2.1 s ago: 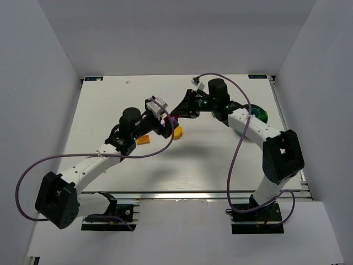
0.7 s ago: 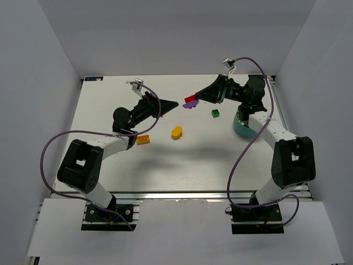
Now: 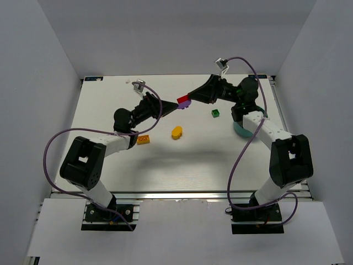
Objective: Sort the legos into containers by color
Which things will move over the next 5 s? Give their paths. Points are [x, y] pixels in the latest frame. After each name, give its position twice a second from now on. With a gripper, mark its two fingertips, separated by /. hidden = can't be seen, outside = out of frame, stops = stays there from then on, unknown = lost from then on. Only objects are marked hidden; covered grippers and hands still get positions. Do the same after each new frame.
red lego brick: [183, 99] [183, 97] [187, 88] [210, 84] [243, 105] [258, 116] [261, 116] [263, 115] [269, 106] [268, 99] [258, 100]
purple curved lego piece: [184, 104] [183, 105] [185, 110] [186, 108] [185, 107] [184, 109] [184, 110] [184, 110] [184, 112] stops
robot's left gripper: [179, 105]/[178, 104] [180, 106]/[180, 105] [180, 109]/[180, 108] [182, 112]/[182, 111] [179, 105]/[182, 105] [178, 109]/[181, 109] [178, 110]/[181, 110] [178, 110]/[181, 110] [178, 112]/[182, 112] stops
robot's right gripper: [187, 95]/[187, 94] [186, 95]/[186, 94] [187, 88]/[187, 87] [206, 76]/[210, 73] [249, 105]/[255, 101] [256, 114]/[261, 110] [258, 112]/[263, 108] [259, 112]/[264, 108] [275, 97]/[282, 95] [265, 93]/[271, 93] [253, 96]/[259, 96]

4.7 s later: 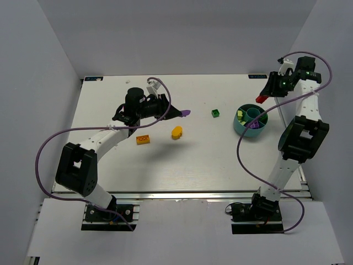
red lego brick: [262, 98] [254, 102] [253, 107] [255, 108] stops
purple curved lego piece: [184, 113] [184, 115] [184, 115] [193, 113] [208, 114] [215, 114] stops
robot's left gripper: [178, 113]/[182, 113] [178, 114]/[182, 114] [178, 115]/[182, 115] [185, 112]/[189, 113] [203, 112]/[206, 113] [211, 112]/[212, 115] stops
robot's right gripper: [260, 94]/[266, 95] [251, 97]/[256, 98] [250, 107]/[255, 108] [249, 98]/[263, 98] [240, 94]/[245, 89] [227, 109]/[229, 101] [220, 116]/[220, 106] [217, 118]/[217, 108] [217, 114]/[217, 106] [216, 113]/[217, 106] [215, 112]/[216, 108]

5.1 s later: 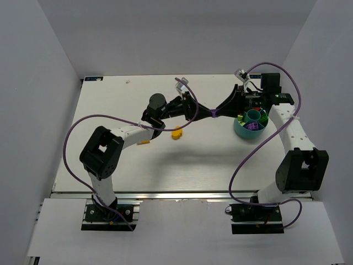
purple curved lego piece: [216, 113] [234, 115] [249, 117] [254, 119] [251, 126] [250, 126] [249, 126] [248, 125] stops
robot's left gripper: [211, 111]/[212, 113] [184, 107]/[190, 108] [171, 109]/[177, 109] [170, 112]/[176, 112] [168, 114]/[175, 114] [166, 114]/[173, 115] [166, 114]/[173, 115] [166, 114]/[173, 115] [166, 116]/[172, 117] [166, 116]/[173, 117] [163, 115]/[163, 115]
robot's right gripper: [215, 112]/[216, 108] [236, 114]/[239, 109] [253, 116]/[256, 109] [257, 119]/[258, 112] [264, 125]/[264, 118] [264, 127]/[265, 120] [262, 127]/[262, 120] [258, 127]/[259, 120] [254, 128]/[256, 122] [254, 130]/[257, 118] [249, 104]/[258, 88]

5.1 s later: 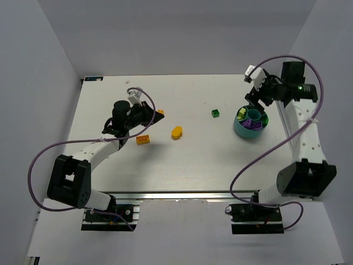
small green lego brick: [215, 113] [215, 113] hidden hidden [215, 113] [215, 113] [215, 113] [221, 104] [246, 96] [268, 108] [265, 115]
robot's left gripper: [163, 115]/[163, 115] [132, 122]/[142, 116] [127, 134]/[137, 126] [127, 134]/[136, 126] [131, 134]/[140, 127] [132, 132]/[141, 125] [132, 131]/[141, 124] [132, 127]/[140, 120] [136, 120]/[144, 113] [139, 119]/[147, 113] [141, 123]/[148, 117]
robot's right gripper: [249, 104]/[258, 89] [187, 133]/[194, 124] [172, 129]/[186, 132] [184, 112]/[198, 107] [206, 106]/[219, 98] [210, 112]/[221, 105] [211, 115]/[217, 112] [209, 112]/[213, 110] [261, 92]/[267, 89] [263, 111]/[268, 110] [262, 114]/[267, 113]

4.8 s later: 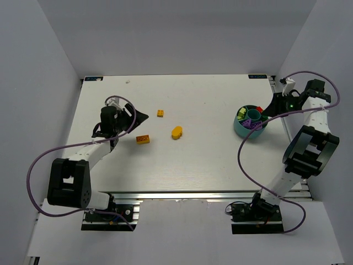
robot's left gripper: [140, 122]/[147, 116] [141, 123]/[148, 117] [141, 122]/[148, 116] [141, 122]/[148, 116] [141, 122]/[148, 116] [133, 123]/[141, 116] [125, 126]/[128, 124] [122, 136]/[130, 128] [122, 140]/[131, 131] [122, 142]/[131, 133] [122, 143]/[131, 134]
robot's right gripper: [263, 113]/[267, 112] [262, 114]/[266, 113] [262, 116]/[266, 115] [260, 117]/[267, 116] [261, 116]/[267, 115] [243, 105]/[252, 92] [189, 141]/[184, 126] [183, 140]/[172, 128] [182, 137]/[171, 126] [183, 135]/[171, 125] [181, 139]/[171, 131]

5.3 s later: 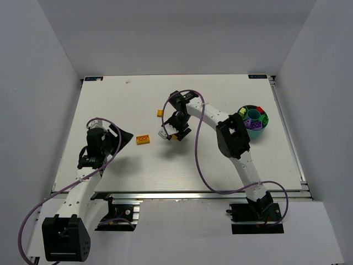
yellow rounded lego piece: [176, 132] [173, 133] [207, 107] [244, 101] [253, 104] [252, 108] [252, 114] [252, 118] stops
robot's left gripper: [123, 143]/[132, 135] [123, 143]/[132, 135] [126, 138]/[134, 129] [130, 136]/[137, 128] [130, 134]/[138, 126] [130, 135]/[137, 127] [130, 136]/[137, 127] [134, 135]/[136, 133] [144, 132]/[155, 136] [141, 132]/[148, 142] [144, 136]/[147, 141]
robot's right gripper: [180, 138]/[171, 130] [177, 138]/[171, 132] [196, 107]/[198, 98] [245, 102]/[253, 100] [250, 103]/[258, 103] [250, 106]/[257, 106] [250, 107]/[261, 107] [240, 102]/[246, 95] [210, 125]/[212, 109] [210, 124]/[213, 109] [206, 121]/[210, 107]

